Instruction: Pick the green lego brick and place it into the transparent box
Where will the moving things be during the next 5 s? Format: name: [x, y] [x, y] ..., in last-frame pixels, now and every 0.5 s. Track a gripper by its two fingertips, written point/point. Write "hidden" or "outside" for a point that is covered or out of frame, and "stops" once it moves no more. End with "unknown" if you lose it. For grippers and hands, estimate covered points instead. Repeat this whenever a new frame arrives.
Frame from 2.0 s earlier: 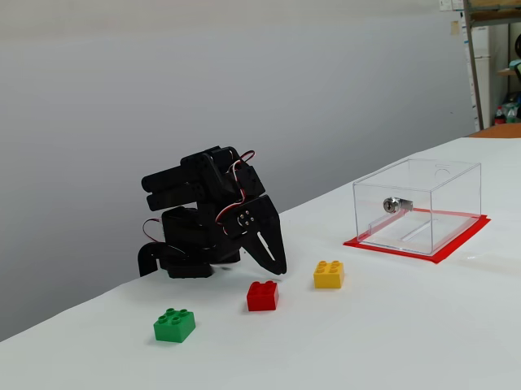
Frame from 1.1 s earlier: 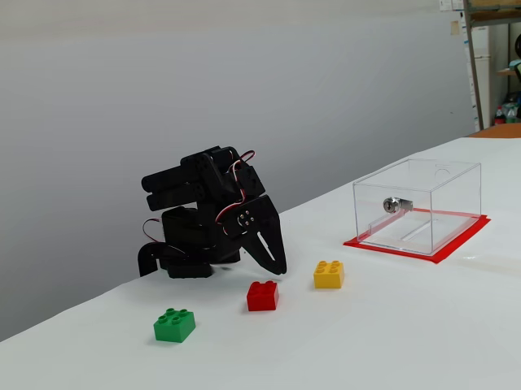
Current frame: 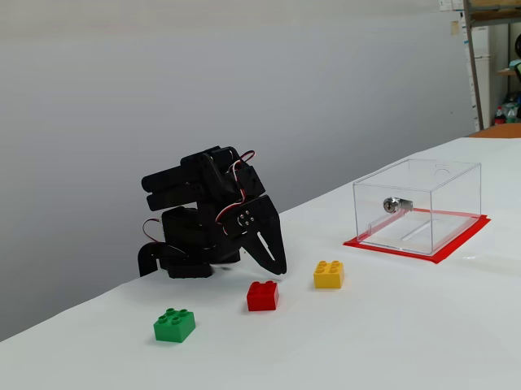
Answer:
gripper: [284, 269]/[284, 269] [284, 269]/[284, 269] [284, 269]/[284, 269] [284, 269]/[284, 269] [284, 269]/[284, 269] [286, 260]/[286, 260] [287, 234]/[287, 234] [274, 217]/[274, 217] [216, 233]/[216, 233] [210, 252]/[210, 252] [188, 269]/[188, 269]

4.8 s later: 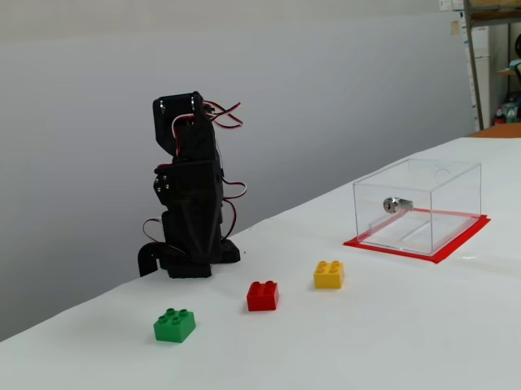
green lego brick: [174, 326] [174, 326] [174, 326] [174, 326] [174, 326] [174, 326] [174, 325] [172, 321] [169, 317] [183, 249] [207, 192]
gripper: [201, 257]/[201, 257] [183, 273]/[183, 273] [182, 281]/[181, 281] [188, 291]/[155, 290] [190, 311]/[155, 309] [190, 320]/[155, 319] [191, 328]/[157, 326] [188, 330]/[156, 329] [183, 322]/[162, 322] [197, 262]/[174, 266] [222, 204]/[197, 209]

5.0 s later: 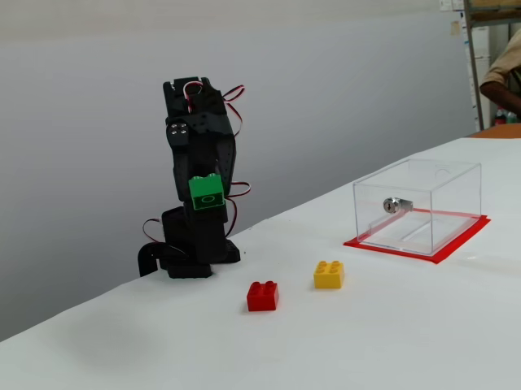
green lego brick: [207, 192] [260, 149] [301, 132] [324, 127] [346, 124] [366, 128] [395, 134] [405, 160] [410, 197] [413, 212] [413, 212]
gripper: [222, 204]/[197, 209] [277, 160]/[257, 167] [316, 140]/[307, 146] [340, 131]/[337, 136] [345, 129]/[347, 133] [358, 134]/[363, 138] [385, 136]/[392, 140] [387, 147]/[395, 151] [385, 146]/[398, 152] [382, 134]/[382, 134] [365, 118]/[365, 118]

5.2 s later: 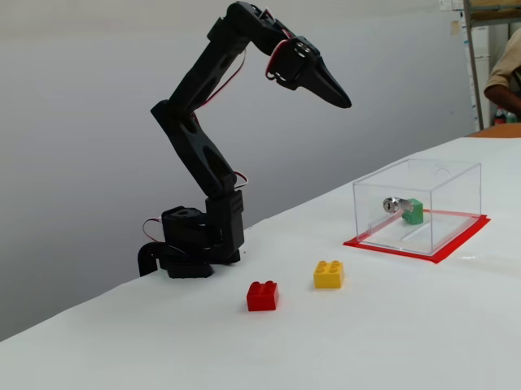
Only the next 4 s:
gripper: [347, 117]/[347, 117] [293, 161]/[292, 161] [278, 192]/[277, 192] [293, 206]/[293, 206] [309, 252]/[309, 252] [296, 267]/[296, 267] [285, 268]/[284, 269] stops

